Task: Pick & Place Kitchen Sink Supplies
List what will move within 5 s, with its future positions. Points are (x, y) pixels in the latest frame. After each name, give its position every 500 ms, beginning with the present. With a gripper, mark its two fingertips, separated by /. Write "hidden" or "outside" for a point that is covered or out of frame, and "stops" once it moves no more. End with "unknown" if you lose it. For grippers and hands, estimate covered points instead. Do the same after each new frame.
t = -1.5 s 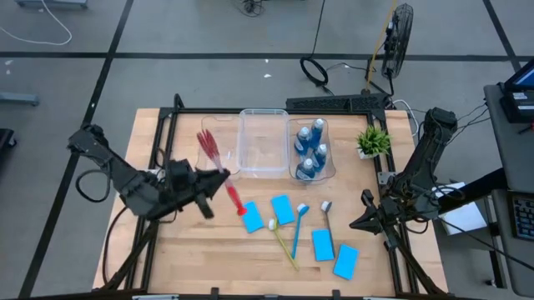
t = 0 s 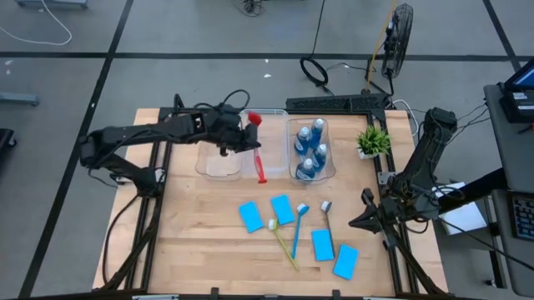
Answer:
red dish brush: (258, 148) (258, 149) (258, 150) (258, 151) (258, 151) (257, 156) (264, 156) stops
robot's left gripper: (258, 146)/(260, 145) (256, 147)/(258, 146) (259, 154)/(261, 153) (257, 149)/(259, 147) (260, 149)/(262, 146) (263, 150)/(266, 148) (269, 147)/(272, 145) (262, 131)/(264, 129) (257, 157)/(259, 158) (253, 176)/(254, 179) (227, 167)/(229, 170)
robot's right gripper: (350, 225)/(350, 225) (350, 223)/(350, 223) (350, 223)/(350, 223) (350, 224)/(350, 224) (349, 224)/(349, 224) (349, 224)/(349, 224) (350, 224)/(350, 224) (349, 224)/(349, 224) (350, 224)/(350, 224) (350, 224)/(350, 223) (339, 223)/(339, 222)

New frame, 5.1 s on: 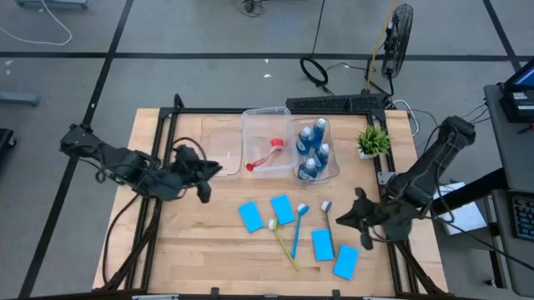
gray dish brush: (329, 227) (329, 227) (329, 227) (329, 227) (329, 227) (330, 228) (333, 226) (323, 212) (304, 192) (289, 167) (277, 141)
blue sponge: (345, 262) (345, 262) (345, 262) (345, 262) (345, 262) (345, 262) (354, 263) stops
robot's left gripper: (221, 163)/(223, 167) (203, 154)/(205, 157) (198, 157)/(200, 160) (193, 157)/(194, 160) (192, 161)/(194, 164) (203, 172)/(204, 175) stops
robot's right gripper: (337, 222)/(337, 221) (331, 223)/(333, 219) (326, 221)/(332, 212) (325, 221)/(334, 214) (324, 221)/(333, 215) (327, 219)/(333, 216) (328, 219)/(329, 219) (317, 212)/(317, 212) (299, 187)/(299, 187) (287, 154)/(287, 154) (282, 119)/(283, 119)

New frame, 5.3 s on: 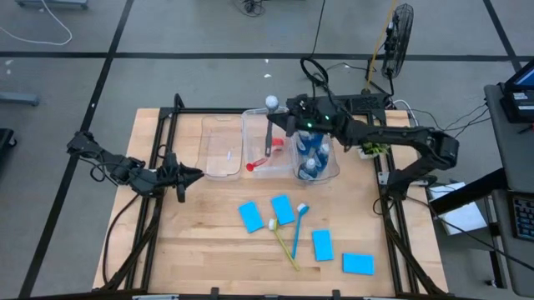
gray dish brush: (270, 125) (275, 131) (275, 136) (275, 139) (275, 142) (276, 142) (277, 142) (276, 141) (274, 139) (274, 141) (275, 145)
robot's right gripper: (267, 116)/(267, 116) (269, 121)/(269, 121) (270, 126)/(270, 126) (267, 133)/(268, 133) (268, 133)/(269, 133) (267, 133)/(270, 133) (266, 131)/(271, 132) (266, 131)/(271, 134) (265, 128)/(268, 129) (268, 133)/(271, 132) (268, 136)/(271, 133)

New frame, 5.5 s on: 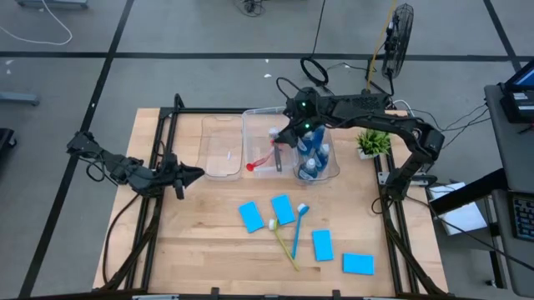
robot's right gripper: (274, 141)/(278, 135) (275, 147)/(276, 138) (284, 167)/(283, 155) (284, 174)/(283, 162) (285, 171)/(284, 162) (285, 169)/(284, 165) (283, 168)/(283, 165) (282, 172)/(281, 170) (279, 174)/(279, 167) (290, 172)/(290, 163) (307, 210)/(312, 205)

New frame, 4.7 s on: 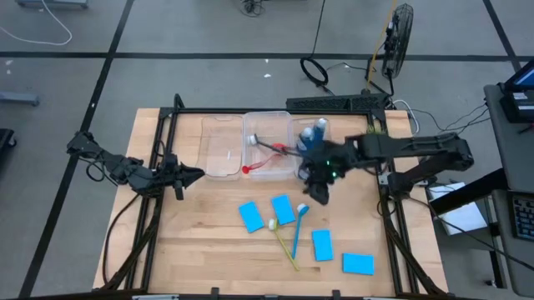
robot's left gripper: (205, 172)/(205, 174) (205, 172)/(205, 174) (205, 172)/(205, 174) (205, 181)/(205, 184) stops
robot's right gripper: (302, 191)/(304, 183) (303, 213)/(309, 209) (302, 222)/(308, 220) (302, 222)/(308, 220) (302, 213)/(309, 213) (298, 219)/(306, 219) (298, 226)/(306, 226) (305, 225)/(313, 224) (304, 223)/(312, 221) (301, 224)/(309, 221) (302, 220)/(306, 218)

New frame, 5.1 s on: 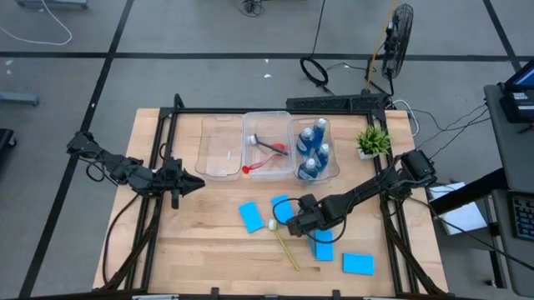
blue dish brush: (305, 230) (299, 223) (293, 216) (286, 195) (279, 171) (270, 147) (265, 137) (265, 142) (264, 145) stops
robot's right gripper: (301, 219)/(303, 218) (295, 217)/(295, 217) (285, 217)/(285, 216) (290, 221)/(289, 221) (273, 161)/(273, 160) (267, 127)/(267, 126) (259, 136)/(259, 136) (260, 141)/(260, 141) (258, 140)/(260, 136) (276, 127)/(277, 119) (300, 197)/(296, 189)

